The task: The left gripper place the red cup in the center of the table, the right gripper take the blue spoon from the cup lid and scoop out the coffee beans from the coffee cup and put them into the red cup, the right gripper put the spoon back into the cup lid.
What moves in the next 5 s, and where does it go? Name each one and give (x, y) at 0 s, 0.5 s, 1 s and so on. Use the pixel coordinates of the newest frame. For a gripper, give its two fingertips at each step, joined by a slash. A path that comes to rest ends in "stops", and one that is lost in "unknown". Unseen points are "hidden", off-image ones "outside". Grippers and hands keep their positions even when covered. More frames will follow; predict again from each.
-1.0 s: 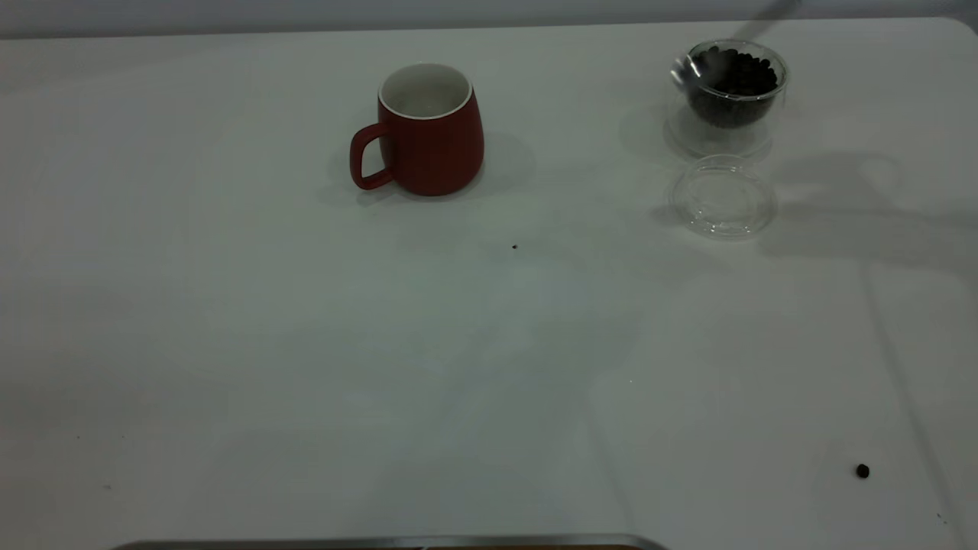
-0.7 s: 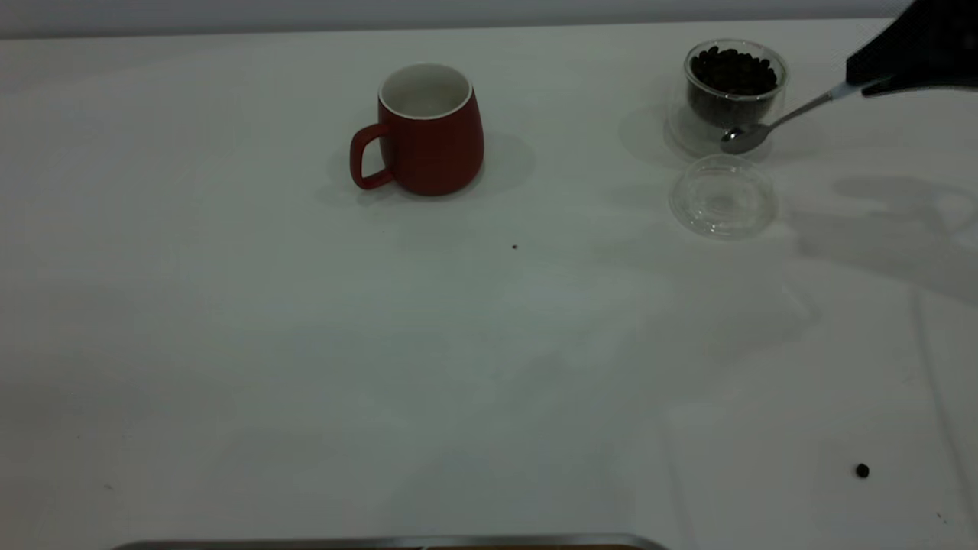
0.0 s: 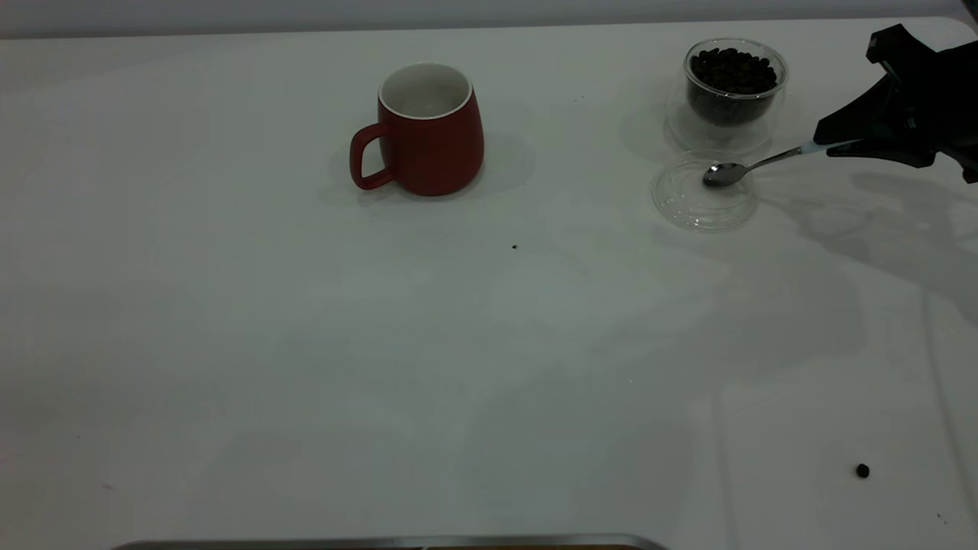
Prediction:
spoon with blue handle: (784, 156) (756, 165) (728, 175) (718, 182) (721, 188) (724, 194) stops
clear cup lid: (704, 191) (696, 189) (687, 187) stops
robot's right gripper: (823, 135)/(830, 142) (779, 156)/(785, 163) (753, 177)/(759, 185) (755, 184)/(763, 193) (760, 201)/(781, 220) (754, 199)/(783, 225) (779, 175)/(817, 201) outside outside outside outside

